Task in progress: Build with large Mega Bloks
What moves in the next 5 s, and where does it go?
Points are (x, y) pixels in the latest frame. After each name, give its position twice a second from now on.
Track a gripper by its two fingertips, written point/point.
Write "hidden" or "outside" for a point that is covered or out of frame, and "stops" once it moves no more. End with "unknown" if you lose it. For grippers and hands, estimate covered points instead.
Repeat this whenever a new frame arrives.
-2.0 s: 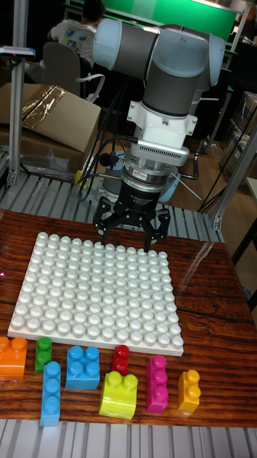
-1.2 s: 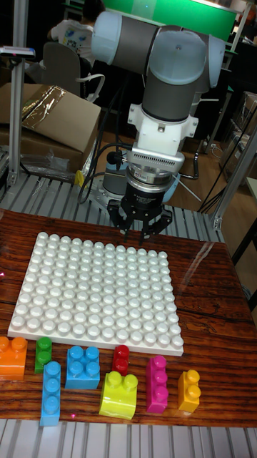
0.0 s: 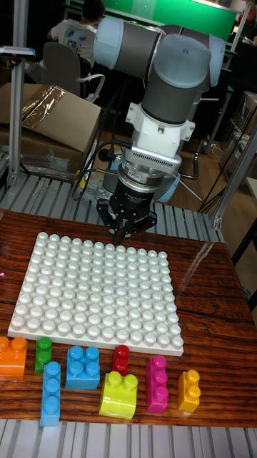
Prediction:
black two-finger gripper: (114, 243)/(120, 244) (101, 242)/(121, 246) (96, 239)/(121, 243) (94, 235)/(120, 239) (92, 233)/(113, 236) (90, 231)/(102, 232) (88, 228)/(92, 229) (85, 226)/(88, 227) (72, 225)/(78, 225) (48, 223)/(60, 224) (23, 221)/(41, 222)

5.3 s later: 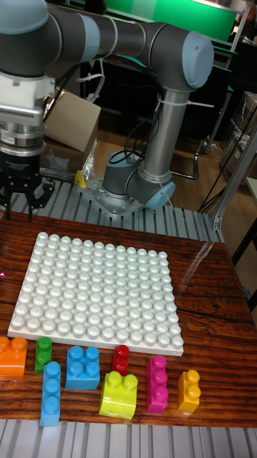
black two-finger gripper: (8, 219)/(30, 221) (6, 221)/(21, 222) (4, 222)/(13, 223) (2, 223)/(6, 224) (0, 225)/(4, 227) (0, 231)/(3, 232) (0, 236)/(1, 238) (0, 242)/(0, 244) (0, 250)/(0, 252) (0, 258)/(0, 260) (0, 265)/(0, 267)

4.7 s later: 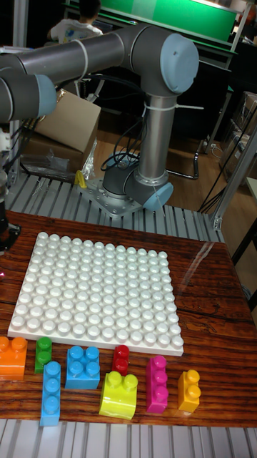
black two-finger gripper: (0, 262)/(0, 263) (0, 267)/(0, 269) (0, 273)/(0, 275) (0, 277)/(0, 279) (0, 281)/(0, 283) (0, 280)/(0, 282) (0, 277)/(0, 279) (0, 273)/(0, 275) (4, 269)/(7, 271) (10, 265)/(19, 267) (17, 261)/(31, 264)

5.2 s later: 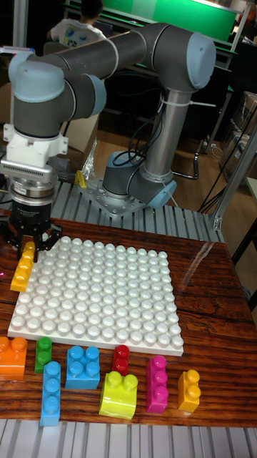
long yellow four-stud block: (24, 267) (32, 271) (35, 275) (38, 279) (40, 283) (41, 284) (42, 284) (43, 284) (43, 284) (43, 284) (41, 283)
black two-finger gripper: (19, 260)/(35, 262) (26, 263)/(43, 265) (29, 267)/(46, 269) (32, 271)/(48, 274) (34, 275)/(51, 278) stops

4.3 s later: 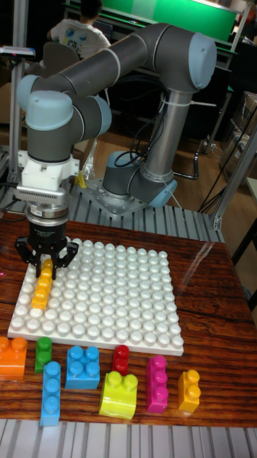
long yellow four-stud block: (43, 285) (42, 284) (40, 283) (39, 281) (40, 277) (41, 277) (42, 279) (42, 281) (41, 284) stops
black two-finger gripper: (38, 277)/(54, 279) (36, 276)/(53, 279) (35, 275)/(51, 278) (34, 273)/(50, 276) (35, 269)/(51, 272) (36, 269)/(52, 272) (37, 271)/(53, 274) (37, 274)/(53, 277) (36, 277)/(52, 280) (36, 278)/(53, 281) (35, 279)/(55, 281)

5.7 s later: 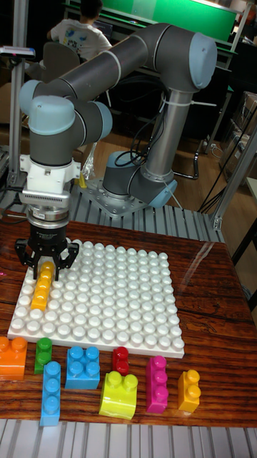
black two-finger gripper: (35, 279)/(57, 281) (23, 278)/(45, 280) (9, 277)/(30, 279) (0, 279)/(13, 280) (0, 283)/(1, 285) (0, 286)/(0, 287) (0, 286)/(0, 288) (0, 287)/(0, 290) outside outside outside

